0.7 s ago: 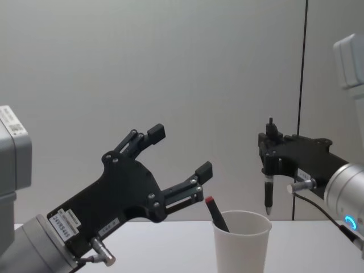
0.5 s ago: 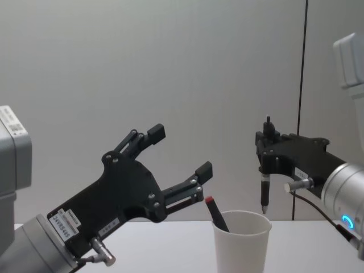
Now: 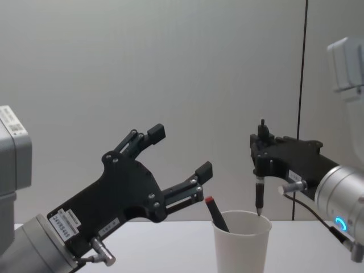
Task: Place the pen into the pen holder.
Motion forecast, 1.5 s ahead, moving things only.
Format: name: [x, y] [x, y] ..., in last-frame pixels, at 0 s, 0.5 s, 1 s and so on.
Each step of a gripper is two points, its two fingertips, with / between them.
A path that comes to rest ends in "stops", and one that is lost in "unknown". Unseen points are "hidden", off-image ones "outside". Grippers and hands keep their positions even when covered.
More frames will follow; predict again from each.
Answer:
black ballpoint pen: [260, 167] [249, 250] [243, 261] [243, 261]
right gripper: [255, 140]/[267, 138] [241, 152]/[264, 147] [229, 157]/[272, 147] [227, 157]/[276, 146]

